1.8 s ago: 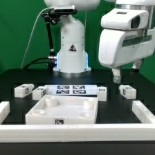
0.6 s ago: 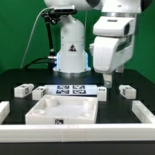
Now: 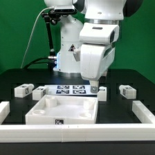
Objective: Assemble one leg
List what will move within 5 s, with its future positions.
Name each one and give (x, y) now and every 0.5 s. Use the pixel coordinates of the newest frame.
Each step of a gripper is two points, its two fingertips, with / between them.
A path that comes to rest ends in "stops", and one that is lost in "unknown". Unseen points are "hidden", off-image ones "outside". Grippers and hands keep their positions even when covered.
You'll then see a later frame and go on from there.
white square tabletop: (64, 110) (64, 110) (64, 110) (64, 110) (64, 111) (63, 111) (62, 112) (68, 113) (71, 113) (94, 113) (108, 114)
gripper: (95, 91)/(101, 83) (90, 93)/(91, 86) (85, 95)/(87, 87) (76, 103)/(79, 95) (71, 109)/(75, 100) (73, 106)/(74, 102) (73, 105)/(74, 104) (73, 105)/(73, 104) (73, 105)/(73, 104) (89, 105)/(89, 104) (106, 106)/(105, 106)

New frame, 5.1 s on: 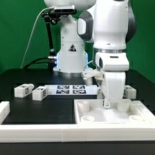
gripper: (107, 106)/(106, 106) (107, 107)/(106, 105) (108, 110)/(104, 102) (108, 110)/(104, 102) (116, 88)/(114, 82) (110, 89)/(116, 84) (118, 86)/(135, 84) (123, 85)/(142, 83) (120, 86)/(138, 84) (119, 84)/(137, 83) (118, 88)/(136, 87)

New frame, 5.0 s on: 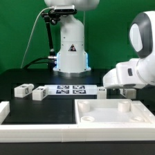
white table leg with tags: (128, 92) (128, 92) (127, 92) (125, 92) (124, 70) (126, 70) (128, 69) (123, 74) (126, 78) (131, 82) (137, 85)
gripper: (118, 88)/(136, 87) (117, 92)/(135, 91) (119, 93)/(132, 92) (121, 93)/(129, 92) (120, 71)/(128, 71) (123, 71)/(131, 71) (122, 68)/(131, 66) (120, 73)/(129, 72) (121, 73)/(131, 72) (121, 74)/(132, 73) (130, 84)/(141, 83)

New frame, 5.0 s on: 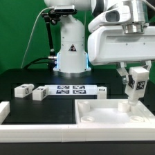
white table leg with tags: (137, 85) (138, 95) (139, 99) (138, 104) (135, 105) (134, 105) (134, 105) (134, 105) (134, 105) (132, 105) (135, 105)
gripper: (130, 84)/(141, 83) (131, 92)/(142, 91) (132, 96)/(143, 95) (132, 102)/(143, 101) (131, 102)/(142, 101) (125, 102)/(148, 100) (123, 96)/(147, 94) (125, 97)/(149, 94) (124, 98)/(148, 92) (121, 102)/(142, 98) (126, 101)/(137, 99)

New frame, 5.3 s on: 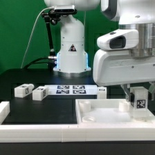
gripper: (133, 101)/(146, 100) (133, 100)/(146, 102) (132, 99)/(144, 101) (127, 98)/outside (128, 101)/outside (129, 103)/(151, 98) (135, 101)/(145, 99) (133, 101)/(145, 100) (131, 101)/(144, 103) (131, 100)/(142, 103) (126, 98)/(154, 103)

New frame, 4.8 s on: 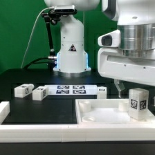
gripper: (126, 98)/(150, 104) (127, 100)/outside (127, 102)/(154, 99) (132, 102)/(147, 99) (134, 101)/(147, 101) (131, 102)/(144, 103) (131, 101)/(141, 104) (126, 100)/(148, 106) (124, 101)/(154, 103) (128, 103)/outside (130, 104)/(149, 101)

